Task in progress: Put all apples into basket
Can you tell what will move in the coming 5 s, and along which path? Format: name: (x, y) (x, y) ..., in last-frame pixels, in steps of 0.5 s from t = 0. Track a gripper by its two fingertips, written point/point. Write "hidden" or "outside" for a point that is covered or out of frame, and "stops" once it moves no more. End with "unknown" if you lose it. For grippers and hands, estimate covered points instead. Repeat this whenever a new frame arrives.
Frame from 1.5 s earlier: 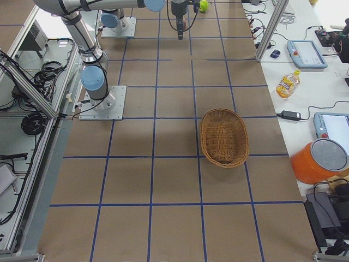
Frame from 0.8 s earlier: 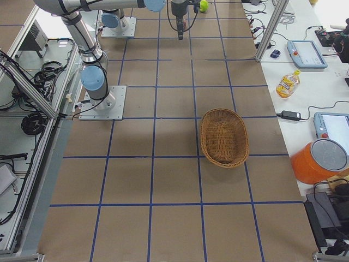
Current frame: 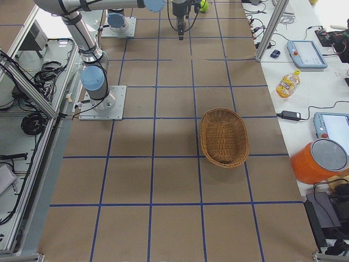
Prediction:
red-yellow apple: (181, 24) (181, 24) (181, 24) (181, 27) (183, 38) (185, 49) (184, 59) stops
robot's left gripper: (189, 12)/(187, 18) (187, 19)/(186, 24) (184, 23)/(183, 29) (183, 23)/(183, 27) (192, 26)/(192, 31) (189, 47)/(189, 52) (186, 57)/(186, 64) (191, 47)/(191, 54) (197, 16)/(195, 24) outside/(189, 6) outside
robot's right gripper: (181, 29)/(181, 40) (181, 29)/(181, 39) (180, 29)/(181, 40) (180, 29)/(180, 40) (180, 29)/(180, 40) (180, 30)/(180, 41) (180, 30)/(181, 40) (182, 32)/(183, 43) (186, 42)/(188, 52) (186, 51)/(186, 60) (186, 55)/(187, 63)

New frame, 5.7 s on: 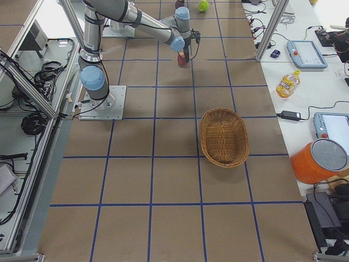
red-yellow apple: (183, 60) (184, 60) (184, 59) (184, 58) (192, 68) (200, 78) (211, 103) (223, 131) (227, 140) (225, 142) (223, 139)
dark red apple: (179, 5) (179, 5) (179, 5) (179, 5) (184, 13) (188, 21) (185, 39) (179, 60) (179, 64) stops
robot's left gripper: outside/(183, 4) (182, 2)/(181, 7) (179, 4)/(179, 9) (179, 4)/(178, 8) (186, 1)/(183, 5) (191, 15)/(188, 19) (183, 44)/(182, 49) (177, 58)/(176, 64) (182, 54)/(181, 61) (187, 32)/(186, 39) (196, 1)/(194, 8)
robot's right gripper: (186, 53)/(187, 62) (184, 52)/(185, 61) (183, 52)/(184, 61) (183, 53)/(185, 62) (188, 53)/(189, 61) (199, 70)/(200, 78) (208, 99)/(210, 109) (221, 126)/(225, 138) (225, 138)/(230, 150) (224, 135)/(230, 148) (224, 129)/(232, 144)

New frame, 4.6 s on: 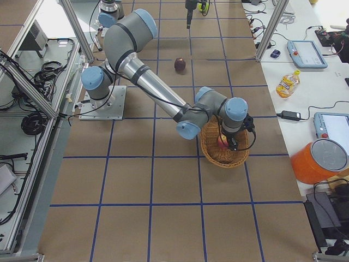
red-yellow apple: (224, 141) (223, 138) (223, 135) stops
dark red apple: (180, 65) (180, 65) (180, 65) (180, 65) (180, 65) (180, 65) (181, 64) (183, 63) (192, 66) (211, 81) (222, 107)
green apple: (203, 6) (203, 6) (203, 6) (203, 6) (203, 5) (202, 5) (201, 6) (197, 8) (194, 13) (191, 26) (188, 47)
robot's left gripper: (189, 22)/(188, 29) outside/(196, 3) outside/(201, 1) outside/(203, 5) (207, 3)/(201, 7) (206, 7)/(200, 10) (203, 4)/(199, 7) (199, 9)/(196, 11) (195, 14)/(193, 17) (192, 27)/(191, 31) (189, 49)/(188, 54)
robot's right gripper: (224, 133)/(230, 147) (225, 124)/(232, 139) (216, 79)/(221, 92) (198, 48)/(200, 60) (187, 52)/(188, 61) (183, 57)/(184, 67) (181, 59)/(182, 68) (180, 62)/(181, 71) (191, 60)/(193, 68) (210, 75)/(215, 86) (218, 104)/(226, 113)

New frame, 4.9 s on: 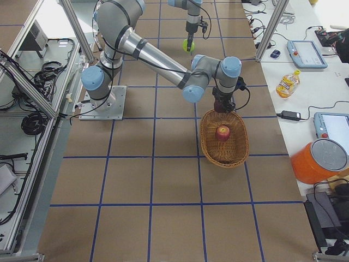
dark red apple: (221, 106) (226, 115) (231, 123) (231, 124) (231, 124) (231, 124) (231, 124) (231, 124) (231, 124) (231, 124) hidden
green apple: (189, 45) (187, 54) (185, 62) (185, 62) (185, 62) (185, 62) (185, 62) (191, 69) (200, 80) (209, 91) (220, 112)
robot's left gripper: (189, 46)/(188, 51) (185, 58)/(184, 64) (189, 56)/(187, 62) (197, 31)/(197, 38) (195, 3)/(194, 9) outside/(192, 0) outside outside outside stops
robot's right gripper: (217, 102)/(226, 112) (218, 105)/(229, 115) (213, 92)/(223, 104) (207, 64)/(214, 77) (197, 44)/(196, 54) (189, 51)/(187, 60) (186, 57)/(184, 66) (185, 60)/(183, 67) (195, 58)/(194, 65) (208, 82)/(210, 91) (223, 112)/(228, 123)

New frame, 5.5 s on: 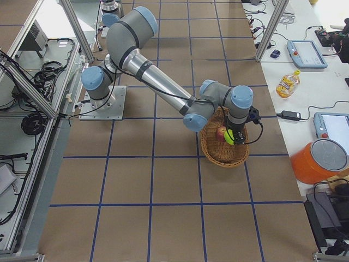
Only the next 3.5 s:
green apple: (232, 136) (230, 142) (228, 147) stops
robot's right gripper: (230, 132)/(236, 143) (227, 125)/(235, 140) (221, 91)/(229, 105) (208, 47)/(212, 59) (194, 27)/(197, 39) (191, 27)/(193, 38) (195, 26)/(198, 36) (196, 26)/(199, 37)

